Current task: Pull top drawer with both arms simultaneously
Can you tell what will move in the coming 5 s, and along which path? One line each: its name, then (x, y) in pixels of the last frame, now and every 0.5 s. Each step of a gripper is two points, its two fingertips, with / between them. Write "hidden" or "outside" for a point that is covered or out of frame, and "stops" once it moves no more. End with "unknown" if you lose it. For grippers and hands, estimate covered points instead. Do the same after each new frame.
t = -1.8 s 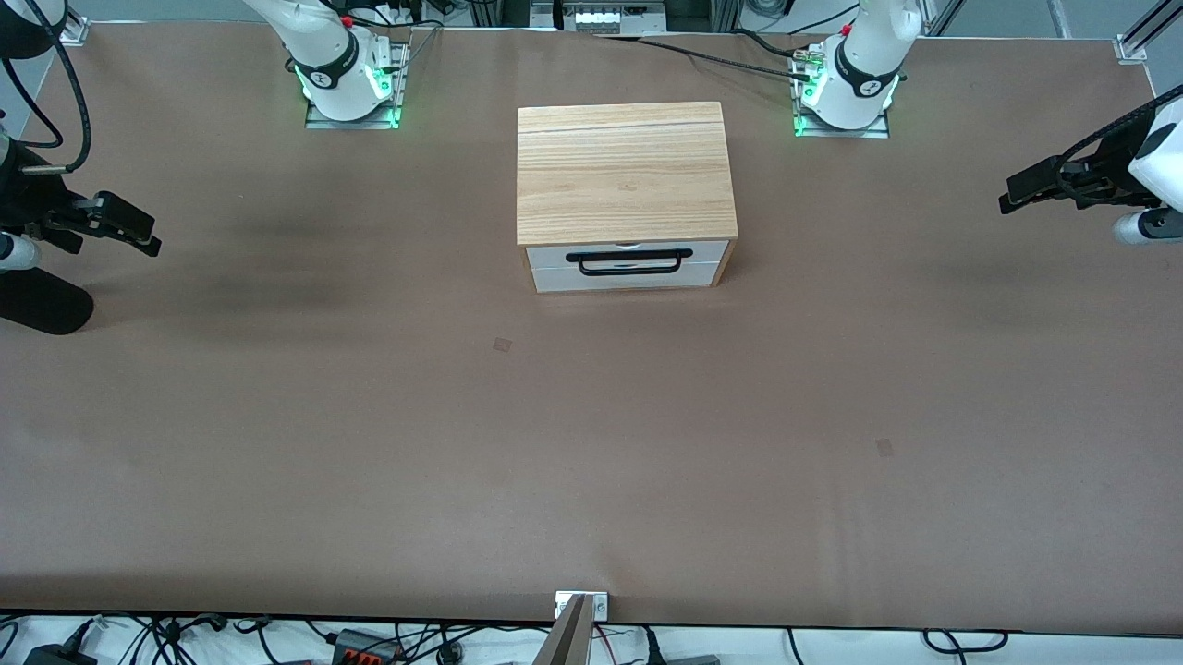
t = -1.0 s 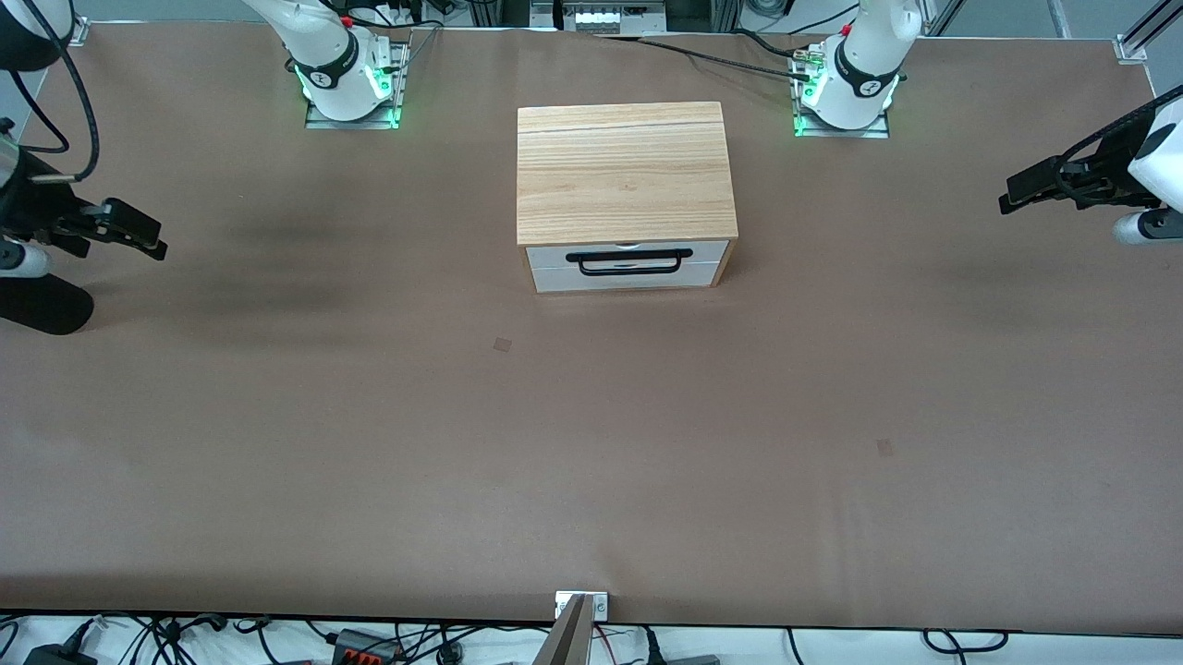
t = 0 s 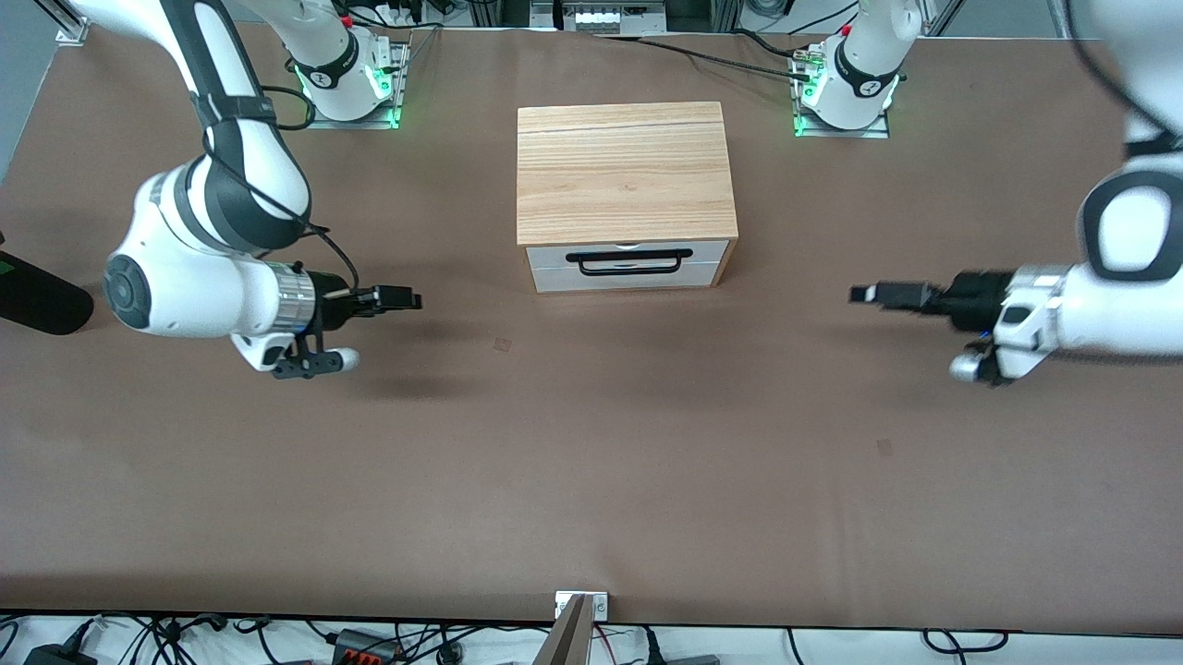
white-fronted wooden drawer with black handle: (627, 194) (627, 194) (627, 194) (627, 194) (627, 194) (627, 194) (627, 195) (627, 198) (627, 203) (627, 212) (628, 226)
robot's left gripper: (849, 295)/(877, 303) (760, 316)/(766, 330) (708, 293)/(707, 310) (695, 263)/(686, 280) (668, 255)/(660, 269) (661, 263)/(658, 269) (660, 265)/(658, 269) (660, 265)/(658, 269) (660, 268)/(658, 273) (664, 285)/(661, 290) (665, 298)/(663, 302)
robot's right gripper: (374, 310)/(418, 302) (469, 315)/(494, 296) (540, 296)/(549, 271) (565, 283)/(569, 260) (584, 265)/(587, 245) (584, 268)/(586, 254) (590, 268)/(592, 254) (592, 266)/(593, 261) (593, 269)/(593, 265) (595, 287)/(596, 282) (597, 300)/(597, 296)

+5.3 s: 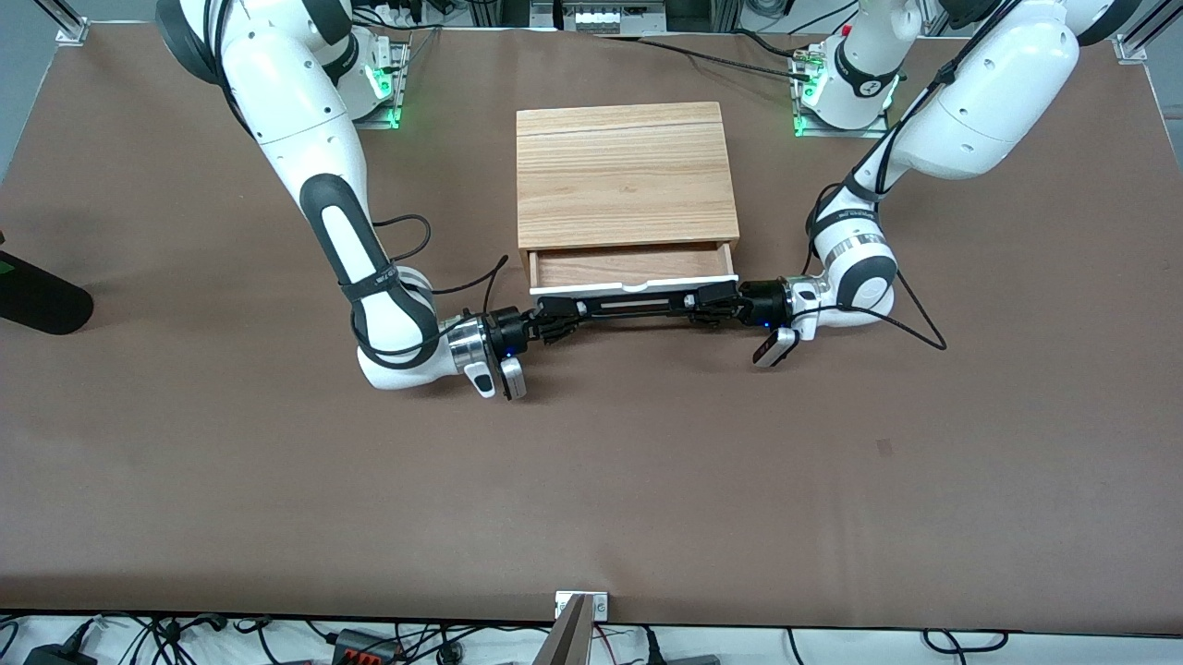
robot's left gripper: (667, 306)/(665, 311) (669, 313)/(667, 318) (673, 318)/(670, 327) (694, 329)/(687, 352) (714, 346)/(706, 367) (781, 342)/(790, 368) (905, 337)/(938, 372) (1062, 298)/(1125, 333) (1088, 297)/(1160, 331) (1084, 297)/(1156, 331) (1087, 286)/(1162, 315)
robot's right gripper: (599, 310)/(600, 305) (599, 325)/(600, 318) (585, 345)/(590, 323) (563, 362)/(571, 340) (459, 366)/(487, 342) (339, 328)/(384, 311) (234, 306)/(296, 306) (86, 295)/(153, 303) (35, 285)/(115, 290) (52, 270)/(128, 274) (73, 234)/(146, 238)

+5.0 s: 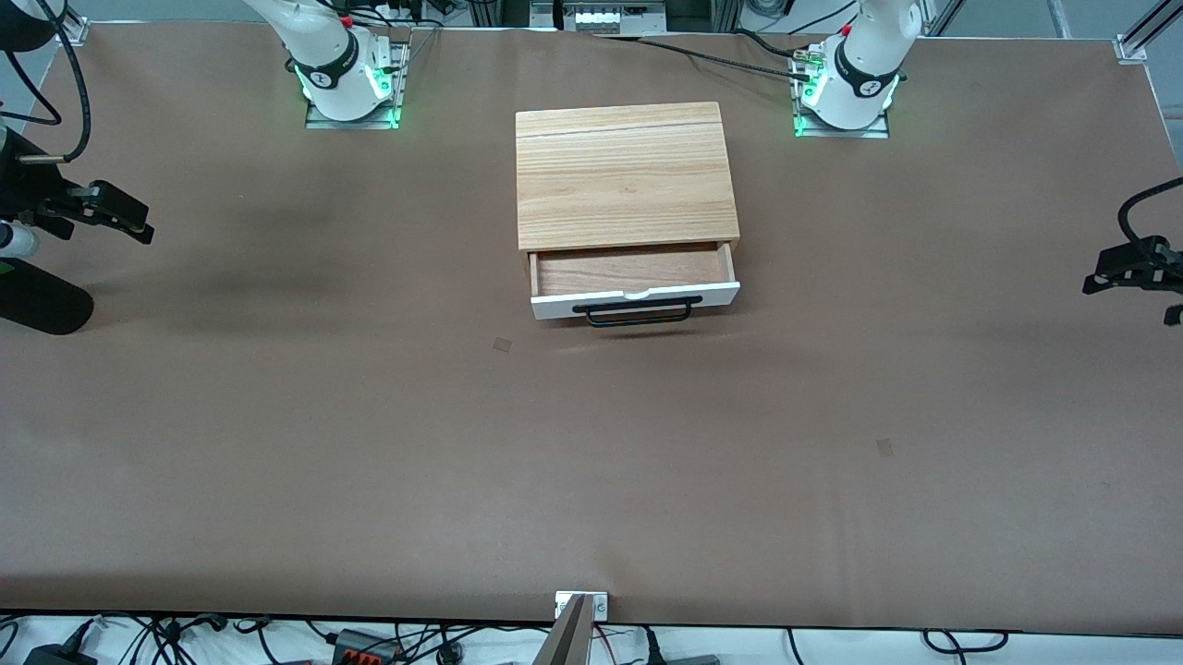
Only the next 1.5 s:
robot's left gripper: (1087, 287)/(1162, 316) (1039, 246)/(1116, 262) (1002, 233)/(1078, 237) (1010, 238)/(1086, 240)

